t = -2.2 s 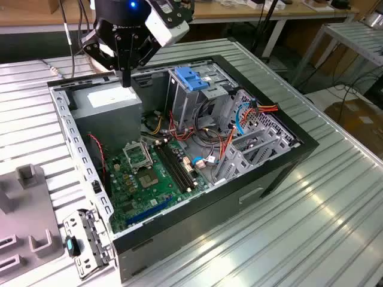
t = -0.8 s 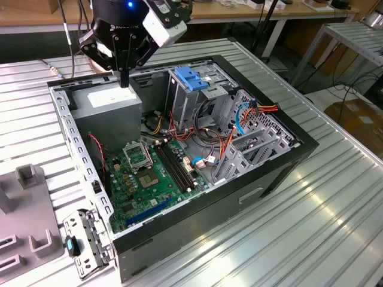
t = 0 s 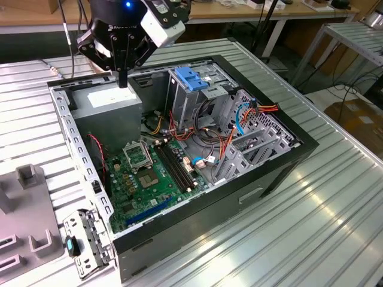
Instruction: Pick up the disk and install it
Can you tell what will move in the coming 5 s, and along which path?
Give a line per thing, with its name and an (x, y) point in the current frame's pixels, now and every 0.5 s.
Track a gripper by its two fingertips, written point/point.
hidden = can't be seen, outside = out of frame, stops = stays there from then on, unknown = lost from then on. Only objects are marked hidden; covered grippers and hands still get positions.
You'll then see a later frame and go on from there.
gripper: (126, 86)/(125, 86) (125, 86)/(125, 86) (124, 87)/(124, 87) (123, 87)/(123, 87) (122, 87)/(122, 87) (121, 87)/(121, 87) (120, 88)/(120, 88) (119, 88)/(119, 88) (118, 88)/(118, 88) (117, 88)/(116, 88) (115, 89)/(114, 89)

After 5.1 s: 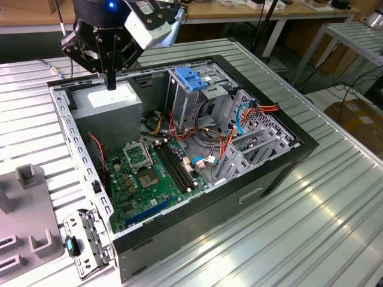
gripper: (114, 89)/(114, 89) (112, 89)/(112, 89) (111, 90)/(110, 90) (110, 90)/(109, 90) (109, 90)/(108, 90) (108, 90)/(107, 90) (106, 91)/(106, 91) (105, 91)/(104, 91) stops

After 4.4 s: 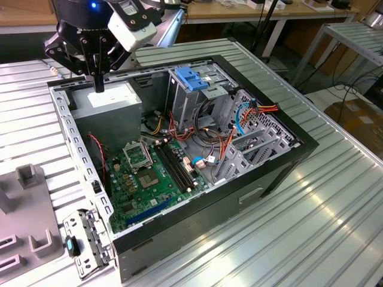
gripper: (103, 91)/(103, 91) (102, 91)/(102, 91) (101, 92)/(101, 92) (100, 92)/(100, 92) (100, 92)/(100, 92) (99, 92)/(99, 92) (99, 92)/(98, 92) (98, 92)/(98, 92) stops

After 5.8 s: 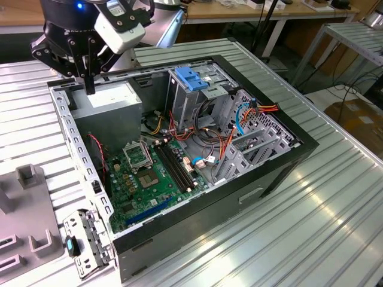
gripper: (94, 93)/(94, 93) (93, 93)/(93, 93) (93, 94)/(92, 94) (92, 94)/(92, 94) (91, 94)/(90, 94) (90, 94)/(89, 94) (89, 94)/(88, 95) (88, 95)/(88, 95) stops

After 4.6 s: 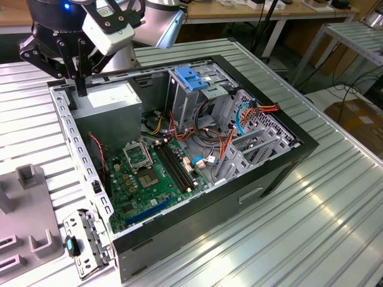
gripper: (86, 95)/(86, 95) (85, 95)/(85, 95) (84, 96)/(84, 96) (83, 96)/(83, 96) (83, 96)/(82, 96) (82, 96)/(81, 96) (81, 96)/(80, 96) (80, 97)/(79, 97) (79, 97)/(78, 97) stops

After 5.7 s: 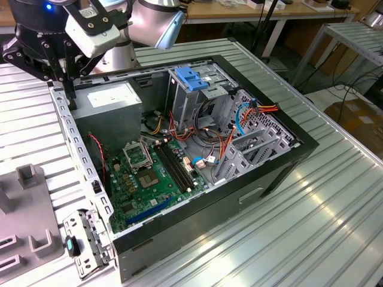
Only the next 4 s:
gripper: (75, 98)/(75, 98) (74, 98)/(74, 98) (73, 98)/(73, 98) (72, 98)/(72, 99) (71, 99)/(71, 99) (70, 99)/(70, 99) (69, 99)/(69, 99) stops

